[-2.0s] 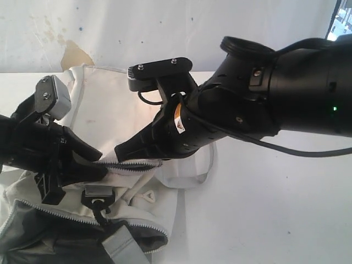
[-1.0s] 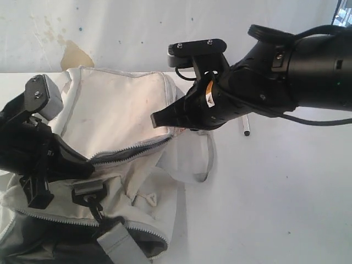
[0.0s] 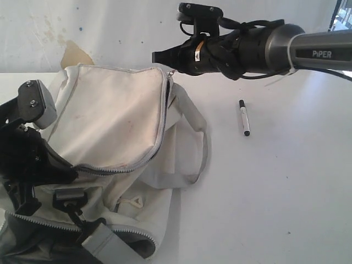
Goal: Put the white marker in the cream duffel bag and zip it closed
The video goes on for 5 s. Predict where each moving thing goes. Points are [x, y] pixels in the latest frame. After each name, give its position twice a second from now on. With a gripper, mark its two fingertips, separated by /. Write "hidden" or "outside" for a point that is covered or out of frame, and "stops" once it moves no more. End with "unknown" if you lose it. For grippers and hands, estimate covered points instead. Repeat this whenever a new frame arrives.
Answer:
robot's left gripper: [74, 178]/[74, 181] [73, 179]/[74, 181] [73, 178]/[74, 180] [71, 173]/[72, 175] [71, 172]/[72, 174] [69, 154]/[82, 181] [85, 149]/[98, 177] [119, 160]/[126, 201] [126, 181]/[128, 188] [131, 150]/[132, 151] [83, 104]/[84, 105]
robot's right gripper: [179, 61]/[180, 61] [180, 52]/[181, 52] [185, 53]/[186, 53] [177, 48]/[201, 60] [202, 71]/[225, 74] [234, 140]/[249, 136] [262, 134]/[265, 133] [282, 152]/[285, 151] [284, 148]/[287, 148] [282, 145]/[285, 145] [281, 143]/[284, 143]

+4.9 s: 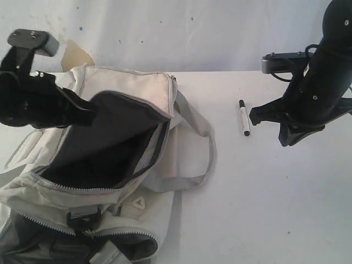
white marker: [244, 118] [244, 118] [244, 118] [244, 118] [244, 118] [244, 118] [244, 118] [244, 118] [244, 113] [242, 100] [240, 87]
cream duffel bag: [95, 167] [92, 164] [90, 162] stops
robot's left gripper: [94, 112]/[95, 113] [27, 85]/[28, 84] [1, 78]/[2, 78] outside outside/[0, 78] stops
robot's right gripper: [281, 143]/[284, 143] [281, 143]/[284, 142] [279, 139]/[282, 139] [274, 129]/[277, 129] [249, 120]/[266, 120] [242, 112]/[257, 114] [236, 105]/[250, 107] [237, 117]/[250, 117] [241, 122]/[249, 123] [246, 109]/[252, 109] [234, 87]/[241, 88]

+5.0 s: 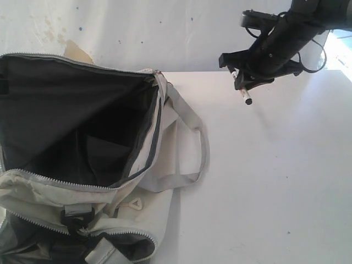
white marker: [240, 87] [195, 93] [150, 99] [131, 109] [119, 120] [118, 124] [128, 135] [131, 137] stops
cream duffel bag: [88, 161] [88, 161] [88, 161] [88, 161] [88, 161] [88, 161] [88, 161] [89, 162] [93, 165] stops
robot's left gripper: [2, 80]/[3, 80] [2, 80]/[3, 80] [2, 80]/[3, 80] [2, 80]/[3, 80] [2, 80]/[3, 80] [2, 80]/[3, 80] [3, 81]/[4, 81] [17, 82]/[17, 82] [49, 96]/[50, 97] [47, 93]/[66, 111] [39, 106]/[70, 115]
robot's right gripper: [234, 87]/[241, 88] [186, 94]/[192, 94] [143, 98]/[150, 99] [115, 112]/[123, 113] [111, 124]/[118, 125] [108, 131]/[117, 133] [94, 116]/[121, 119] [137, 102]/[163, 107] [150, 94]/[175, 99] [156, 86]/[180, 93] [167, 86]/[191, 93]

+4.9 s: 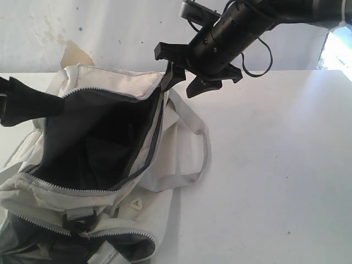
cream duffel bag: [95, 167] [95, 167] [95, 167] [95, 167] [95, 167] [95, 168] [103, 158] [119, 152] [135, 154] stops
robot's left gripper: [41, 98]/[72, 110] [22, 99]/[58, 89] outside/[43, 115] [18, 149]/[60, 128] [34, 153]/[74, 134] [45, 152]/[67, 139] [65, 91]/[66, 90] [95, 72]/[96, 72] [106, 79]/[114, 71] [78, 73]/[102, 60] [40, 76]/[70, 68]
robot's right gripper: [162, 87]/[186, 94] [178, 85]/[199, 92] [167, 92]/[193, 98] [161, 86]/[186, 93] [153, 92]/[173, 97] [149, 109]/[157, 111] [171, 96]/[173, 97] [202, 99]/[204, 100] [209, 126]/[213, 128] [194, 130]/[229, 143] [221, 111]/[256, 120]

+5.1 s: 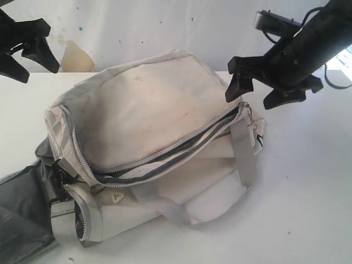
cream duffel bag: [137, 156] [137, 156] [138, 155] [142, 155] [141, 142] [142, 153] [142, 155] [142, 158] stops
robot's left gripper: [29, 79]/[62, 69] [39, 135]/[80, 112] [53, 151]/[92, 128] [79, 133]/[80, 132] [60, 97]/[61, 96] [55, 116]/[71, 108] [37, 97]/[69, 93] [63, 102]/[98, 98] [154, 116]/[190, 115] [203, 134]/[241, 124] [214, 146]/[252, 132]
robot's right gripper: [227, 99]/[261, 106] [222, 90]/[250, 90] [215, 94]/[241, 92] [224, 106]/[225, 106] [238, 98]/[240, 99] [240, 127]/[242, 128] [239, 125]/[241, 125] [239, 125]/[241, 125] [227, 120]/[228, 121] [220, 114]/[222, 115] [220, 112]/[222, 113]

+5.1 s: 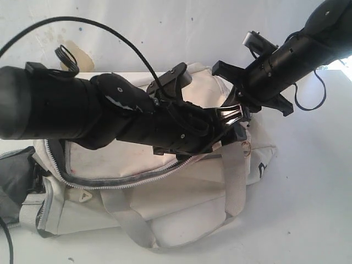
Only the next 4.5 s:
robot's left gripper: [211, 149]/[247, 135] [229, 149]/[255, 136] [237, 140]/[271, 133] [231, 140]/[262, 135] [227, 137]/[258, 135] [233, 133]/[266, 131] [246, 134]/[247, 134] [229, 147]/[230, 147] [181, 177]/[181, 177] [114, 153]/[114, 153]
robot's right gripper: [220, 112]/[222, 113] [220, 111]/[222, 112] [220, 111]/[222, 112] [220, 110]/[222, 111] [220, 110]/[222, 111] [217, 116]/[219, 116] [219, 115]/[220, 116] [220, 117]/[221, 117] [225, 120]/[227, 120] [230, 116]/[232, 117]

